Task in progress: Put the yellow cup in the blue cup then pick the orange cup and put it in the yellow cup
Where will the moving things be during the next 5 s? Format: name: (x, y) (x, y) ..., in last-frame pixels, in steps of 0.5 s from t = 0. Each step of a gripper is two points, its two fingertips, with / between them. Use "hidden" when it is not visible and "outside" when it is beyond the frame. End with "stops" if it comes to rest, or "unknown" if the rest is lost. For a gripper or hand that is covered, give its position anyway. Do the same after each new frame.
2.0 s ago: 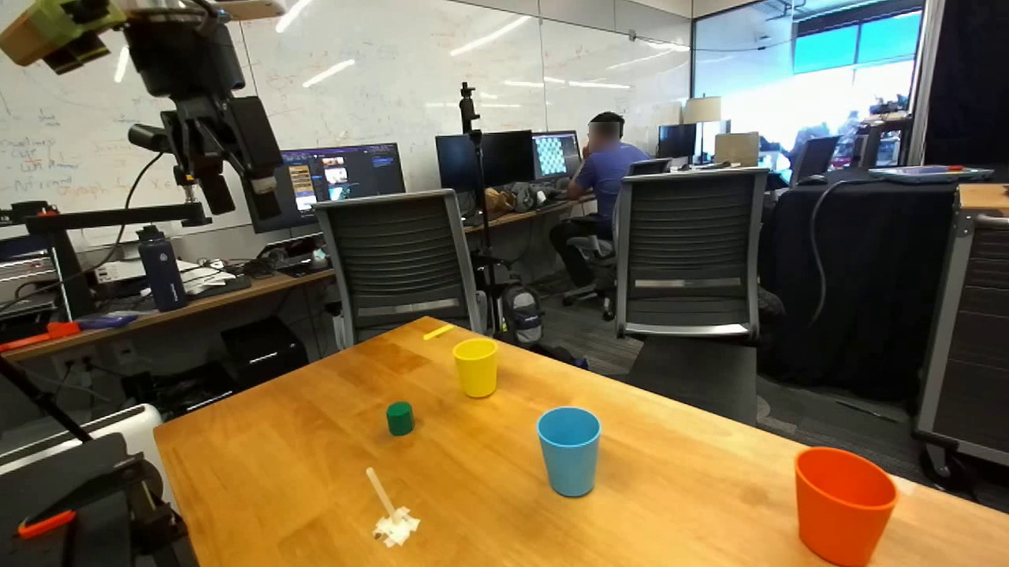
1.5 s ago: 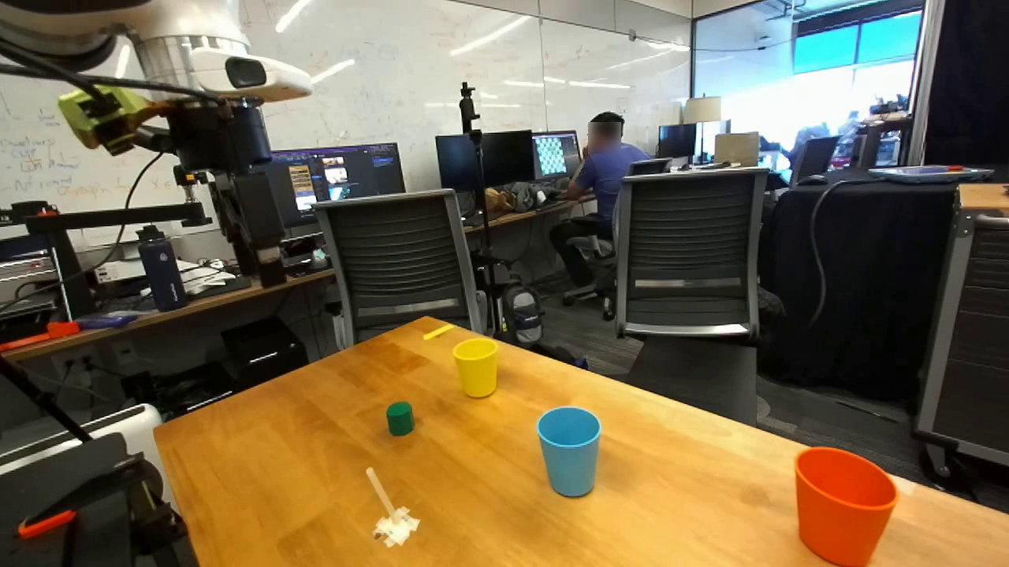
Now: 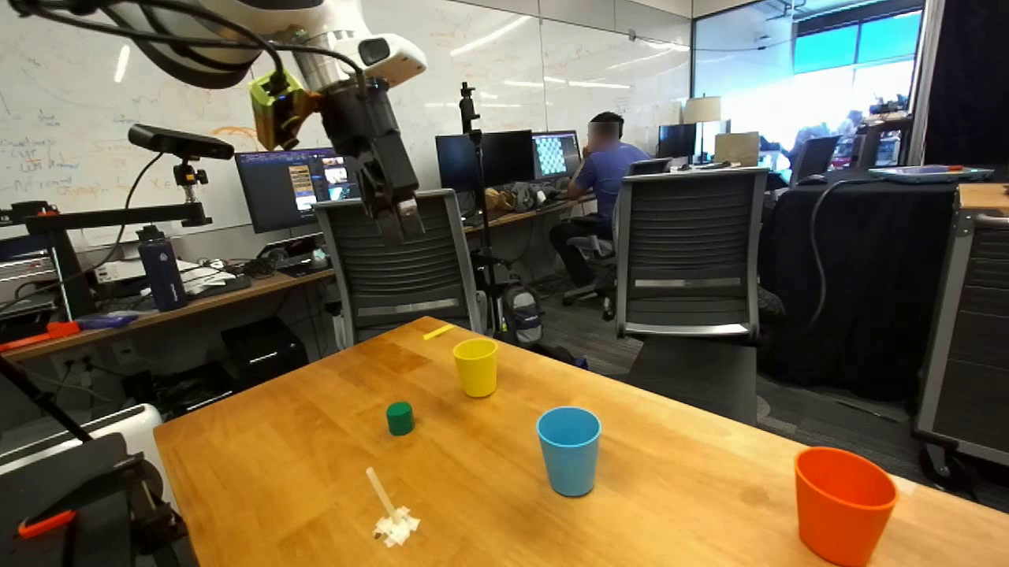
gripper: (418, 236)/(399, 245) (438, 245)/(417, 254) (440, 285)/(421, 292) (486, 289)/(467, 296) (481, 292)/(461, 300) (473, 291)/(453, 299) (482, 311)/(461, 316) (490, 308)/(468, 314) (486, 334)/(464, 341) (503, 347)/(479, 354) (509, 358)/(485, 363)

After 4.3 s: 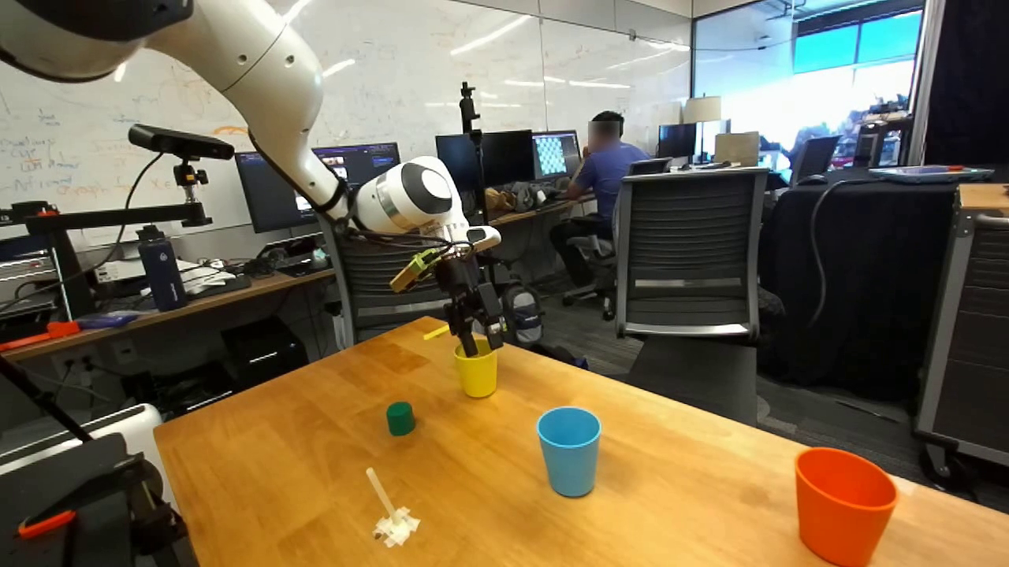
yellow cup: (476, 367) (476, 367) (479, 367) (488, 367) (490, 366) (487, 364) (482, 361) (478, 357) (475, 348) (473, 339) (481, 328)
gripper: (497, 346)/(474, 354) (508, 351)/(484, 358) (507, 368)/(490, 371) (505, 364)/(502, 364) (505, 352)/(503, 352) (501, 348)/(499, 348) (488, 337)/(487, 338) (485, 336)/(484, 336) (481, 332)/(479, 333) (481, 316)/(479, 317) (486, 299)/(485, 300)

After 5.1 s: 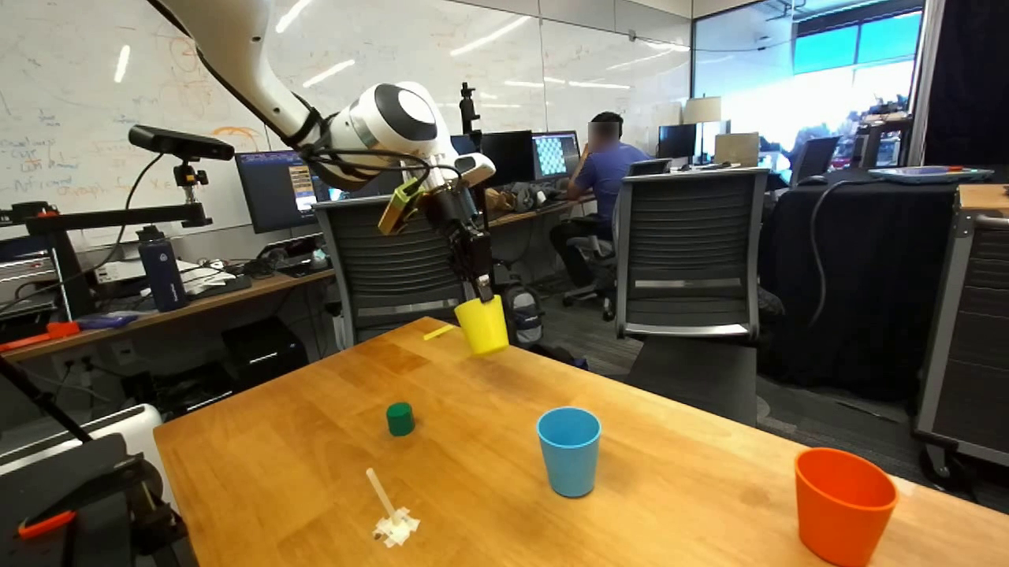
yellow cup: (482, 324) (496, 330) (509, 335) (525, 348) (540, 361) (555, 373) (557, 384) (559, 403) (558, 415) (556, 423) (553, 432)
gripper: (489, 299)/(488, 299) (500, 307)/(499, 307) (515, 304)/(514, 305) (533, 316)/(532, 317) (552, 329)/(551, 329) (570, 340)/(569, 340) (567, 354)/(565, 354) (566, 370)/(564, 370) (567, 402)/(559, 402) (576, 411)/(550, 406) (575, 419)/(563, 415)

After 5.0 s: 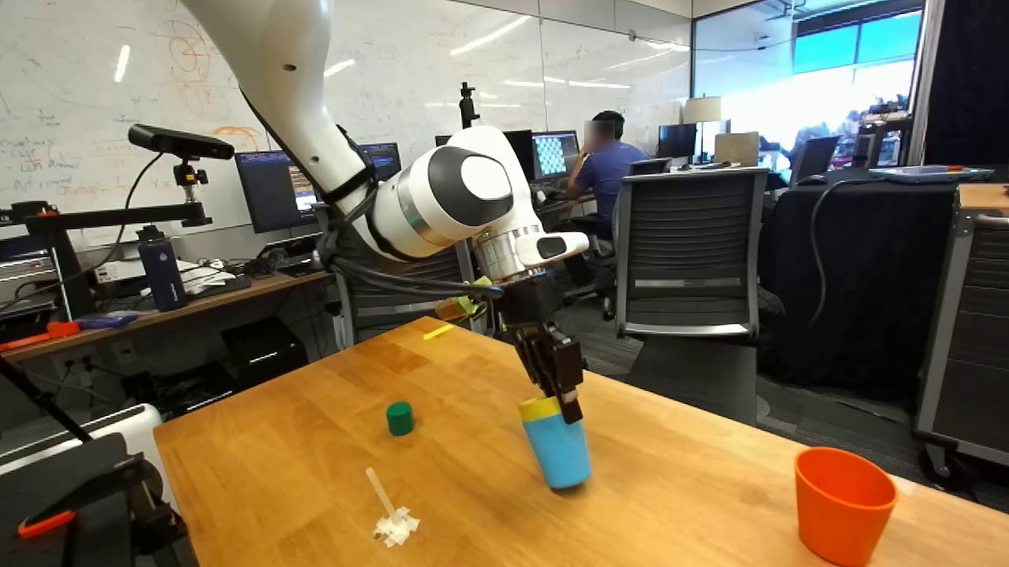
yellow cup: (553, 432) (557, 433) (547, 439) (531, 456) (532, 464) (532, 426) (528, 409) (524, 429) (537, 431) stops
blue cup: (558, 447) (560, 450) (549, 455) (533, 475) (535, 484) (536, 442) (533, 424) (529, 443) (540, 445) stops
gripper: (575, 419)/(563, 415) (572, 422)/(569, 421) (556, 425)/(554, 424) (543, 449)/(540, 447) (547, 462)/(543, 460) (554, 404)/(551, 404) (541, 384)/(538, 384) (539, 412)/(536, 411) (552, 413)/(549, 413) (568, 426)/(542, 424) (576, 422)/(532, 418)

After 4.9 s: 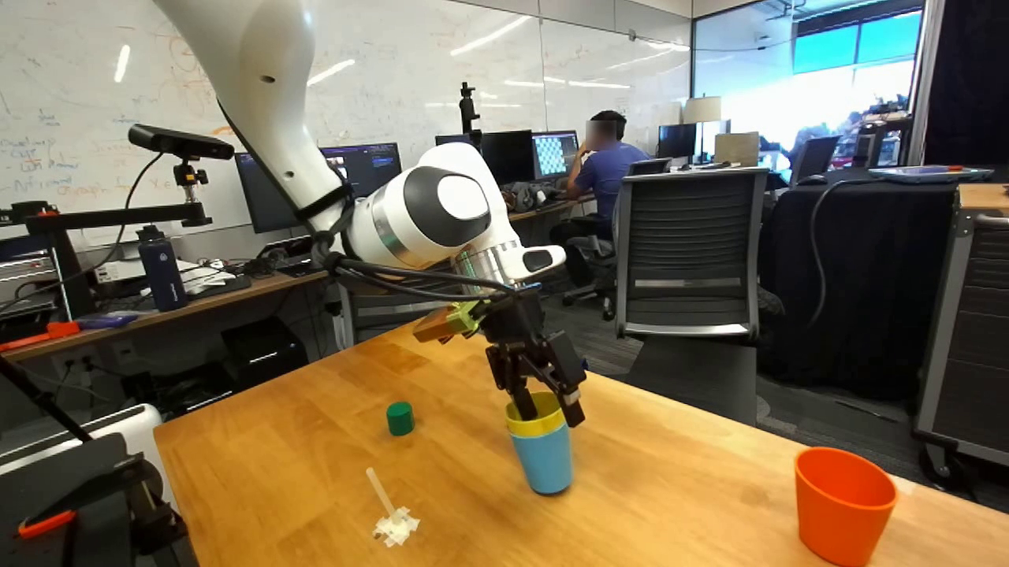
gripper: (576, 422)/(532, 418) (578, 417)/(534, 414) (577, 397)/(533, 395) (564, 357)/(521, 360) (570, 288)/(519, 300) (622, 247)/(556, 265) (716, 211)/(628, 239) (764, 202)/(675, 233) (763, 269)/(684, 288) (775, 328)/(697, 336) (804, 408)/(719, 401)

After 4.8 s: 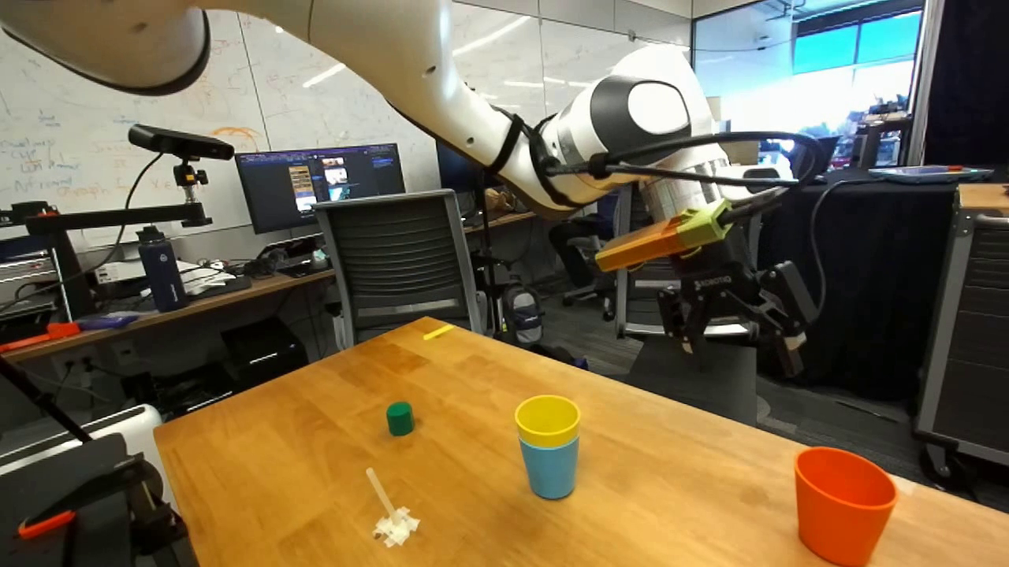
gripper: (795, 373)/(713, 373) (810, 446)/(724, 432) (832, 462)/(740, 445) (850, 448)/(753, 435) (858, 416)/(760, 410) (841, 453)/(748, 441) (839, 423)/(748, 417) (838, 421)/(747, 415) (828, 437)/(739, 429) (839, 456)/(747, 447) (847, 482)/(754, 468)

